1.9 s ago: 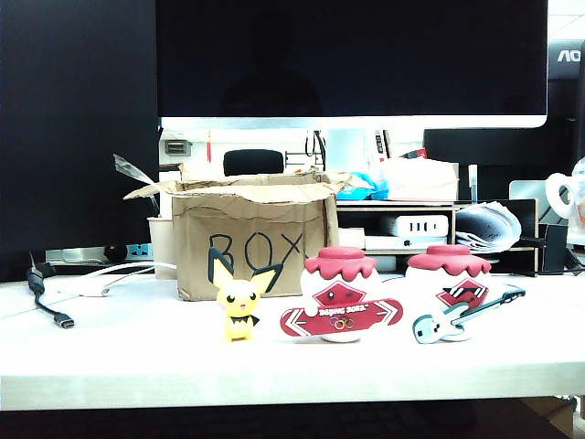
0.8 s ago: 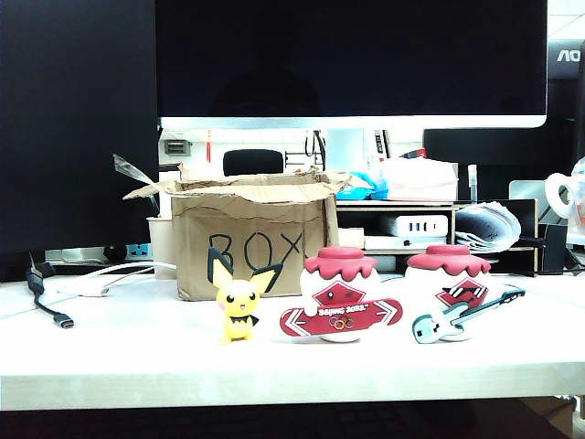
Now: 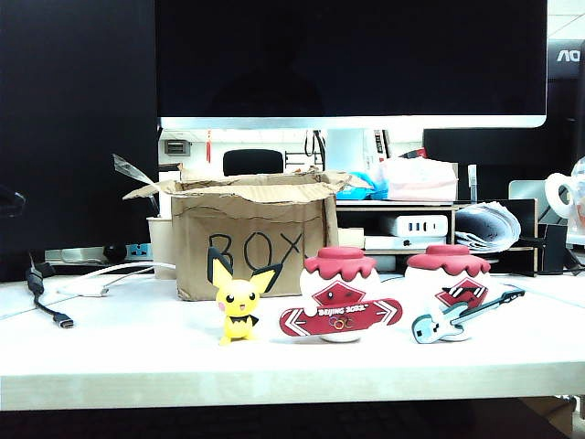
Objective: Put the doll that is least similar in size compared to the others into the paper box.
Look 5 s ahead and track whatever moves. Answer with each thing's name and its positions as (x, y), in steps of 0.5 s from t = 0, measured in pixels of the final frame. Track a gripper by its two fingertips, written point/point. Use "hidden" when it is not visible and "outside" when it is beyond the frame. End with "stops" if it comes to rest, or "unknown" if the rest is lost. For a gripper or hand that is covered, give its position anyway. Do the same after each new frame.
robot's right gripper: outside outside outside outside outside outside (173, 124)/(183, 131) (155, 193)/(235, 197) (202, 285)/(262, 260) (191, 310)/(248, 278) (195, 331)/(250, 297)

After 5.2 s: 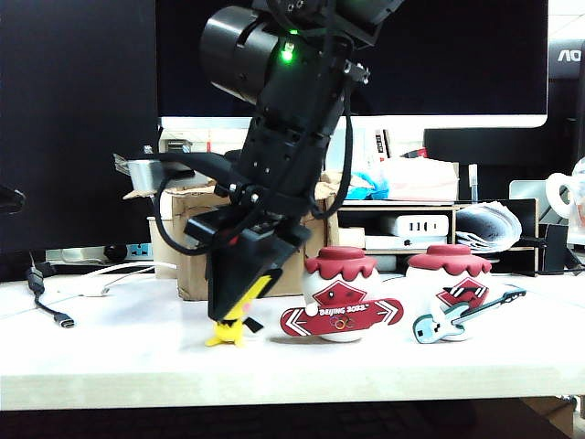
yellow Pichu doll: (236, 305) (239, 267) (232, 209) (239, 81) (258, 77) (242, 126) (251, 173) hidden hidden hidden hidden
robot's left gripper: (29, 208)/(29, 208) (29, 208)/(29, 208) (29, 207)/(29, 207) (29, 207)/(29, 207) (29, 207)/(29, 207) (29, 207)/(29, 207) (29, 207)/(29, 207) (29, 208)/(29, 208) (28, 207)/(28, 207) outside outside
robot's right gripper: (214, 320)/(236, 305) (231, 312)/(247, 299) (216, 235)/(233, 227) (231, 74)/(250, 75) (247, 66)/(265, 64) (230, 134)/(246, 131) (232, 154)/(263, 147) (246, 133)/(259, 130) (299, 64)/(300, 64) outside outside

